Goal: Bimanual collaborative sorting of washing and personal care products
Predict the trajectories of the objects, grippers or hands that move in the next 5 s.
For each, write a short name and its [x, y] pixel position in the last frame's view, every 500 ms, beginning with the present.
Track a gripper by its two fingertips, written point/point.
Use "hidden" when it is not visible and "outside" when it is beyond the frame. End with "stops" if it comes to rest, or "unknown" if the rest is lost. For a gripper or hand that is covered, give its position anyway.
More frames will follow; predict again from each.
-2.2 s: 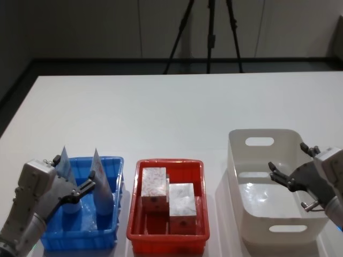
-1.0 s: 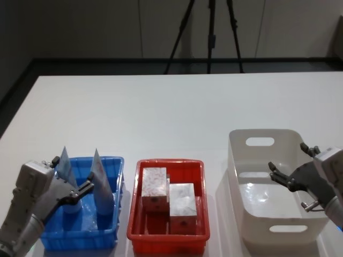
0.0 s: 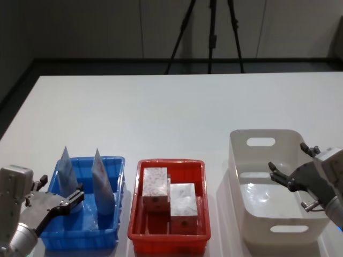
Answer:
left gripper: [45, 177]/[81, 185] [41, 179]/[76, 187] [42, 177]/[77, 183] [46, 175]/[80, 180] [49, 174]/[83, 178] [50, 173]/[83, 177] [50, 173]/[83, 177] [54, 173]/[77, 177] [58, 173]/[73, 176] [61, 173]/[73, 176] [59, 171]/[71, 174]

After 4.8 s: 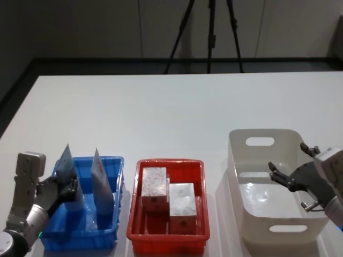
light blue cosmetic tube: [70, 179] [62, 175] [54, 170] [53, 176] [65, 184] [90, 190] [110, 195] [133, 201] [152, 207] [168, 214] [180, 220]
left gripper: [62, 172]/[74, 175] [55, 169]/[67, 172] [48, 166]/[59, 169] [48, 170]/[59, 175] [62, 178]/[72, 184] [89, 185]/[97, 192] [109, 189]/[118, 197] [133, 196]/[139, 204] [152, 202]/[159, 211] [170, 209]/[176, 219] [182, 215]/[188, 225]

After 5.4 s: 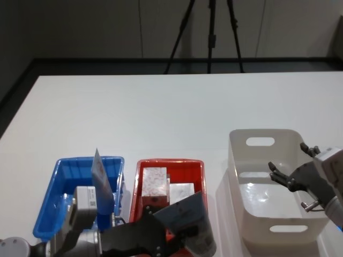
right gripper: [270, 163]/[302, 144] [270, 163]/[302, 144] [268, 164]/[300, 145] [258, 176]/[286, 152] [248, 188]/[273, 160] [242, 204]/[261, 171] [238, 220]/[251, 182] [225, 232]/[235, 192] [213, 242]/[219, 201] [202, 248]/[207, 206] [192, 251]/[197, 208]

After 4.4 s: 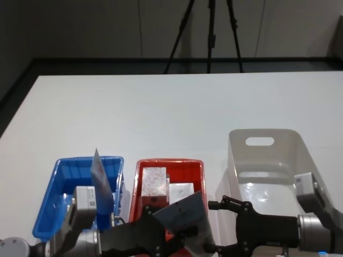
light blue cosmetic tube: [189, 224] [189, 224] [189, 223] [188, 223] [188, 222] [188, 222] [188, 222] [188, 221] [188, 220] [194, 218] [202, 217]
left gripper: [191, 220]/[197, 230] [191, 220]/[197, 230] [191, 220]/[197, 230] [191, 220]/[197, 229] [191, 220]/[197, 229] [191, 220]/[197, 229] [191, 220]/[197, 229] [190, 212]/[199, 236] [187, 203]/[202, 244] stops
right gripper: [204, 247]/[209, 205] [194, 250]/[199, 208] [185, 254]/[189, 210] [183, 250]/[188, 215] [182, 246]/[186, 219] [181, 244]/[185, 222] [181, 244]/[185, 222] [181, 244]/[185, 222] [181, 244]/[185, 222] [186, 242]/[190, 220] [193, 239]/[197, 218]

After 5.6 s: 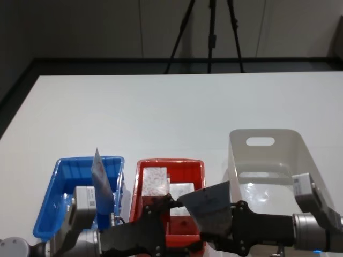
light blue cosmetic tube: [212, 215] [229, 198] [247, 182] [254, 164] [266, 146] [266, 134] [263, 130] [262, 133] [262, 137] [262, 141] [262, 145]
right gripper: [200, 236]/[206, 215] [217, 217]/[224, 198] [234, 198]/[243, 180] [241, 178]/[251, 163] [252, 159]/[264, 146] [254, 147]/[265, 135] [251, 142]/[264, 131] [251, 144]/[264, 134] [251, 148]/[265, 138] [252, 151]/[266, 142] [252, 155]/[266, 146]

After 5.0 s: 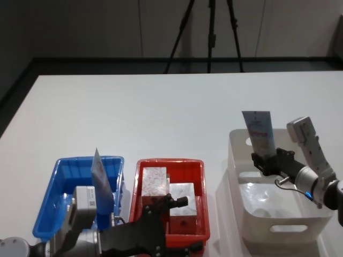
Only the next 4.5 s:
light blue cosmetic tube: [262, 145] [264, 147] [266, 149] [265, 152] [264, 160] [264, 182] stops
right gripper: [252, 155]/[266, 146] [254, 157]/[268, 149] [255, 160]/[270, 152] [255, 161]/[270, 154] [254, 163]/[271, 155] [250, 165]/[277, 156] [250, 164]/[277, 155] [252, 161]/[280, 150] [253, 158]/[282, 145] [255, 156]/[284, 142]

